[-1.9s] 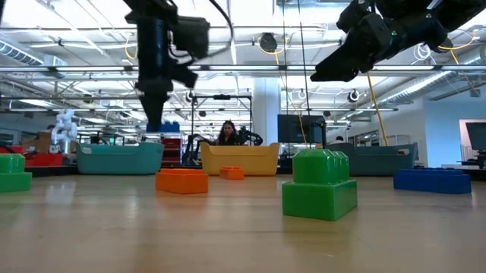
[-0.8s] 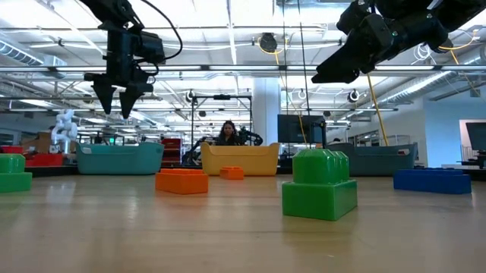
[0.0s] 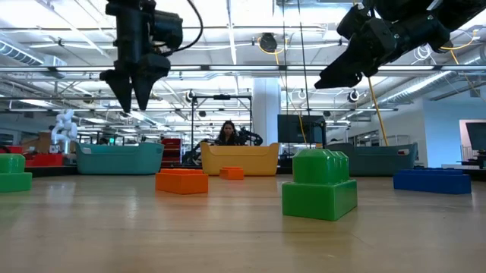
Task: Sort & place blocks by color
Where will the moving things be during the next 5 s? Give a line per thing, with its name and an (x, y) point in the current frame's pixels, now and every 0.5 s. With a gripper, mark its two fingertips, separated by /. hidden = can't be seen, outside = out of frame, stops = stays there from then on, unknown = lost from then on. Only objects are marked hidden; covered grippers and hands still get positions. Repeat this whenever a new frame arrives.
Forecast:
small orange block: (232, 173) (232, 173) (232, 173) (232, 173) (232, 173) (232, 173) (232, 173) (232, 173) (232, 173) (233, 173) (230, 162)
robot's left gripper: (128, 112)/(142, 110) (121, 99)/(135, 93) (179, 76)/(192, 63) (216, 80)/(228, 67) (224, 78)/(231, 62) (199, 56)/(201, 37) (193, 71)/(196, 54) (194, 61)/(195, 43) (195, 59)/(195, 39) (195, 57)/(194, 36) (194, 54)/(194, 32)
robot's right gripper: (321, 74)/(318, 84) (320, 74)/(318, 86) (309, 77)/(306, 91) (303, 82)/(301, 93) (279, 106)/(281, 117) (245, 129)/(256, 133) (228, 148)/(244, 151) (219, 153)/(237, 158) (228, 160)/(246, 162) (230, 179)/(250, 179) (237, 179)/(252, 176)

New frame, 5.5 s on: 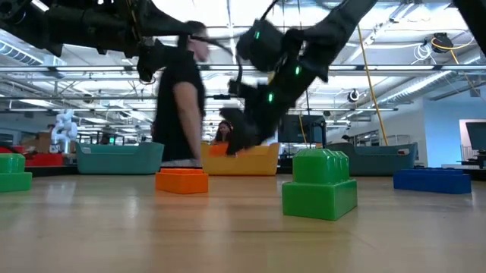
small orange block: (225, 149) (248, 108) (257, 118) hidden hidden hidden hidden hidden hidden hidden hidden
robot's left gripper: (195, 53)/(194, 32) (195, 53)/(194, 31) (195, 53)/(194, 31) (195, 54)/(194, 31) (195, 54)/(194, 31) (194, 54)/(194, 32) (190, 44)/(185, 13) (177, 52)/(182, 26) (104, 92)/(116, 75) outside outside
robot's right gripper: (235, 152)/(242, 151) (255, 114)/(262, 112) (263, 123)/(269, 122) (265, 134)/(280, 131) (256, 115)/(272, 117) (262, 111)/(274, 117) (289, 104)/(297, 112) (298, 96)/(303, 104) (298, 90)/(300, 101) stops

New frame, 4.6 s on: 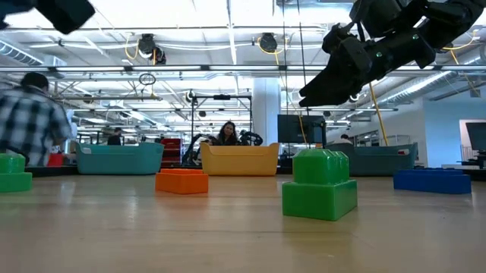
green block: (8, 174) (8, 175) (11, 175) (16, 175) (111, 137) (214, 86) (247, 67) (277, 51) (279, 49) (279, 50) (281, 65)
robot's left gripper: outside outside outside outside (110, 156)/(118, 155) (244, 74)/(250, 66) (263, 66)/(268, 58) (281, 61)/(285, 52) (285, 56)/(290, 46) (284, 58)/(290, 47) (265, 58)/(272, 46)
robot's right gripper: (301, 92)/(302, 103) (301, 91)/(302, 103) (298, 87)/(299, 98) (298, 87)/(299, 97) (295, 80)/(296, 91) (290, 37)/(286, 59) (288, 16)/(282, 43) (277, 26)/(272, 53) (273, 31)/(269, 51) (272, 36)/(270, 45) (273, 53)/(273, 59)

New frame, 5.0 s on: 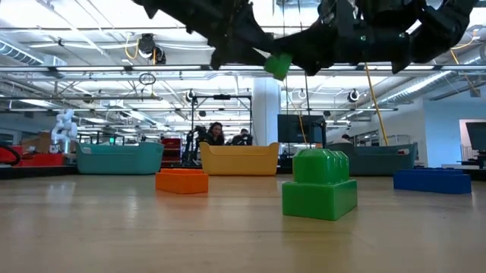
green block: (279, 62) (302, 101) (341, 119) (358, 131) (364, 147) hidden hidden hidden hidden hidden hidden
robot's left gripper: (267, 60)/(274, 48) (229, 55)/(236, 47) (234, 70)/(242, 63) (234, 98)/(243, 95) (237, 98)/(246, 94) (237, 98)/(247, 93) (239, 94)/(249, 90) stops
robot's right gripper: (273, 51)/(272, 57) (293, 93)/(297, 93) (330, 115)/(336, 112) (349, 125)/(355, 122) (354, 128)/(362, 124) (348, 129)/(357, 126) (326, 130)/(330, 133) (338, 123)/(340, 124) (386, 147)/(393, 142) (411, 166)/(421, 159) (426, 167)/(440, 159)

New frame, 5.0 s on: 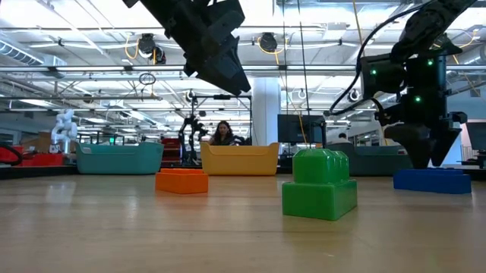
small blue block: (437, 175) (399, 174) (363, 174) (363, 174) (362, 174) (356, 174) (301, 99) (294, 76) (291, 64) stops
robot's left gripper: (240, 93)/(248, 90) (240, 93)/(248, 89) (240, 93)/(248, 89) (240, 92)/(248, 89) (241, 91)/(249, 88) (241, 91)/(249, 88) (264, 65)/(274, 58) (264, 67)/(276, 57) (271, 54)/(285, 42) (287, 62)/(301, 51) (290, 58)/(296, 53)
robot's right gripper: (426, 167)/(440, 159) (378, 165)/(395, 167) (329, 126)/(339, 139) (363, 152)/(370, 152) (371, 175)/(376, 169) (362, 173)/(363, 170) (309, 104)/(308, 104) (301, 82)/(298, 83) (297, 68)/(294, 71) stops

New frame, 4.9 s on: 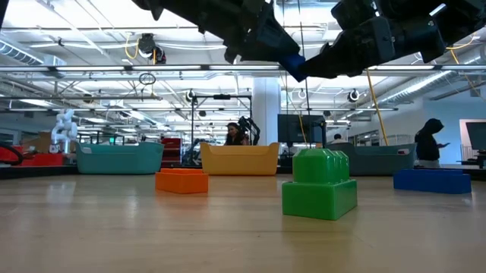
small blue block: (291, 63) (291, 64) (248, 75) (191, 94) (140, 116) hidden hidden hidden hidden hidden hidden
robot's left gripper: (289, 58)/(297, 51) (289, 59)/(296, 53) (245, 70)/(252, 68) (173, 82)/(181, 84) (139, 108)/(146, 111) (123, 124)/(144, 132) (170, 100)/(187, 94) (209, 62)/(210, 44) (212, 72)/(199, 67) (195, 126)/(172, 129) (195, 168)/(155, 178)
robot's right gripper: (298, 67)/(294, 70) (298, 68)/(294, 71) (296, 79)/(297, 80) (298, 84)/(298, 86) (298, 83)/(298, 85) (298, 83)/(298, 85) (299, 87)/(299, 88) (300, 89)/(302, 89) (302, 68)/(304, 73) (311, 37)/(310, 44) (310, 40)/(309, 44)

